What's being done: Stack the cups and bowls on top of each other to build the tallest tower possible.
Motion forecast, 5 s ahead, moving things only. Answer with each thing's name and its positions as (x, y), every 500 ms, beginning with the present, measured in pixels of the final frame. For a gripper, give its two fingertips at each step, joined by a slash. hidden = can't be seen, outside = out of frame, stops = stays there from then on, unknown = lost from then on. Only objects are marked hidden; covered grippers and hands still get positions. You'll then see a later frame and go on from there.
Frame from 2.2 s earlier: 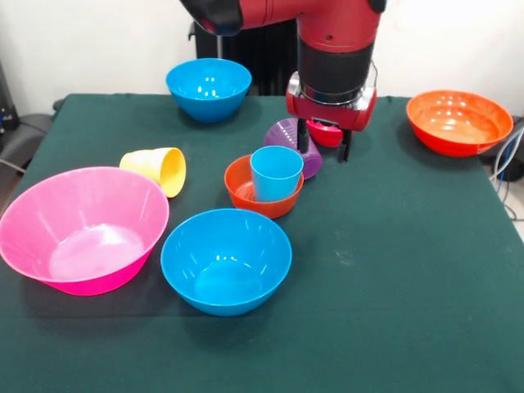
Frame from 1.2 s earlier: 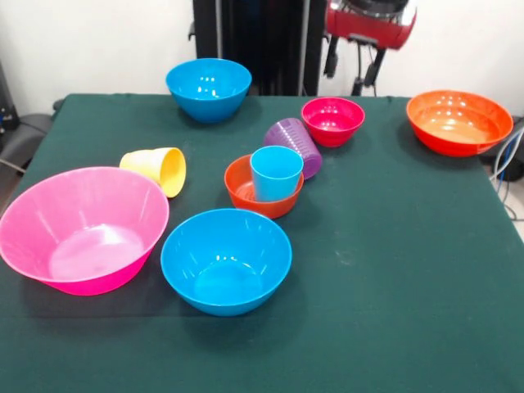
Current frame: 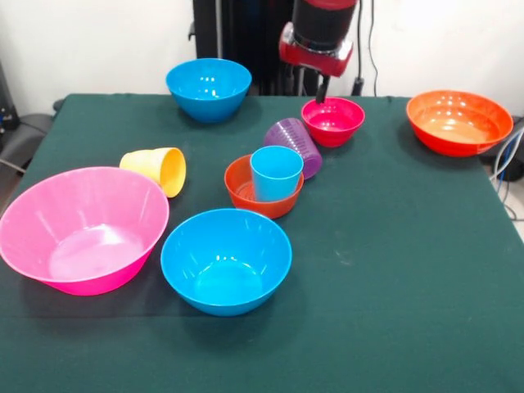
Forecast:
gripper: (318, 101)/(294, 94) (329, 105)/(306, 98) (319, 74)/(298, 66) (298, 66)/(278, 56) (321, 84)/(301, 77) (335, 85)/(314, 78) (307, 83)/(289, 75) (297, 81)/(280, 73) (298, 84)/(280, 75) (297, 87)/(280, 79) (307, 93)/(289, 85)

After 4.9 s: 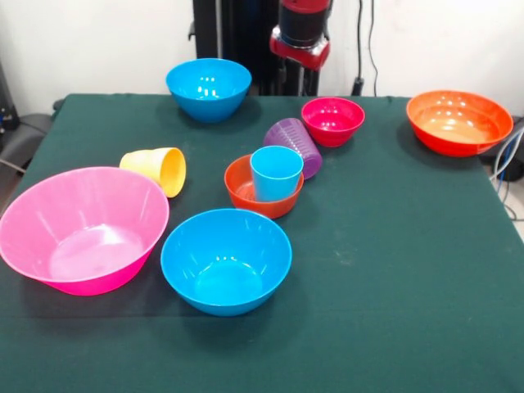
gripper: (304, 92)/(286, 84) (314, 92)/(296, 85) (319, 95)/(300, 89) (327, 103)/(308, 97) (329, 104)/(310, 99) (329, 104)/(310, 99) (331, 108)/(312, 103) (338, 100)/(319, 94) (347, 77)/(328, 70) (357, 74)/(337, 68) (344, 84)/(325, 76)

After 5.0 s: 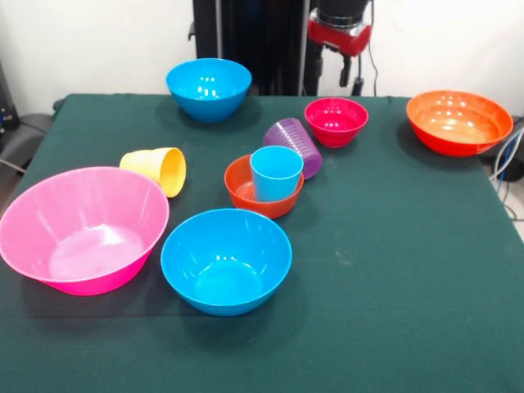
small magenta bowl: (336, 122) (336, 122) (336, 122) (336, 122) (333, 120) (321, 111) (320, 110) (320, 111) (324, 115) (335, 122) (341, 126)
gripper: (343, 84)/(324, 76) (319, 90)/(301, 81) (311, 98)/(294, 90) (322, 107)/(304, 100) (325, 113)/(308, 106) (316, 128)/(298, 122) (312, 126)/(299, 122) (311, 126)/(299, 121) (313, 124)/(302, 116) (323, 123)/(315, 116) (324, 122)/(320, 118)

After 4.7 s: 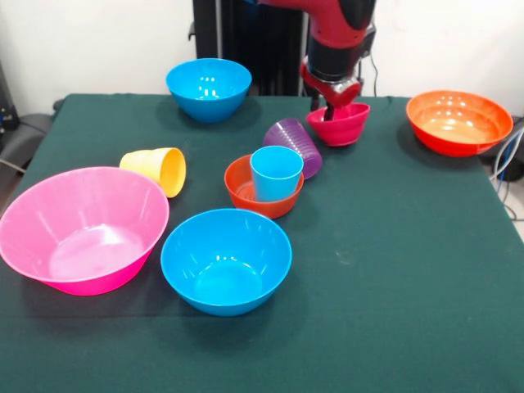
small magenta bowl: (338, 124) (342, 127) (340, 127) (335, 129) (335, 130) (351, 137) (388, 103) (400, 83) (381, 101) (340, 109) (309, 80)
gripper: (324, 123)/(318, 117) (324, 121)/(320, 118) (328, 132)/(315, 121) (325, 150)/(310, 138) (325, 150)/(313, 140) (331, 145)/(325, 140) (364, 110)/(364, 110) (381, 80)/(381, 80) (369, 96)/(369, 96) (320, 134)/(320, 134) (286, 104)/(286, 104)

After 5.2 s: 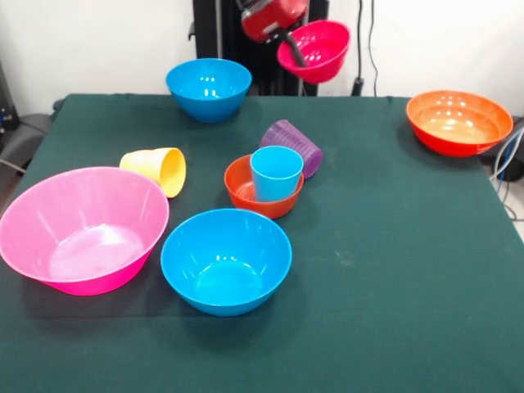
small magenta bowl: (314, 51) (347, 34) (319, 29) (280, 30) (263, 49) (265, 72) (274, 92) (278, 101) (274, 106) (267, 108) (266, 113)
gripper: (306, 67)/(306, 67) (335, 51)/(335, 51) (298, 41)/(298, 41) (254, 40)/(254, 40) (239, 59)/(239, 59) (241, 82)/(241, 82) (250, 101)/(250, 101) (252, 109)/(252, 109) (249, 114)/(249, 114) (250, 119)/(250, 119) (244, 125)/(244, 125)

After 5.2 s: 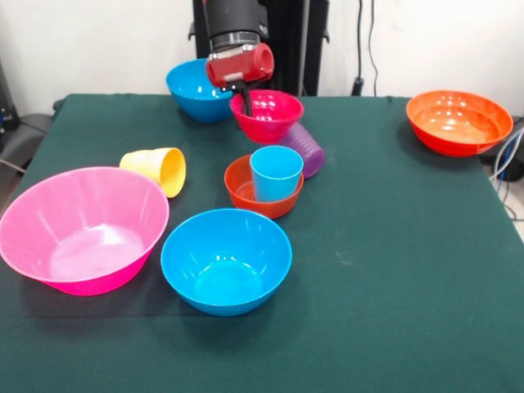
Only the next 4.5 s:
small magenta bowl: (266, 115) (280, 122) (288, 126) (283, 127) (276, 118) (298, 79) (333, 48) (324, 46) (299, 62) (289, 81)
purple ribbed cup: (298, 147) (325, 144) (320, 144) (296, 145) (290, 145) stops
light blue cup: (276, 174) (276, 174) (273, 174) (262, 176) (262, 174) (267, 173) stops
gripper: (246, 126)/(246, 126) (257, 133)/(257, 133) (264, 137)/(264, 137) (259, 138)/(259, 138) (251, 131)/(251, 131) (274, 90)/(274, 90) (317, 53)/(317, 53) (302, 55)/(302, 55) (275, 71)/(275, 71) (265, 91)/(265, 91)

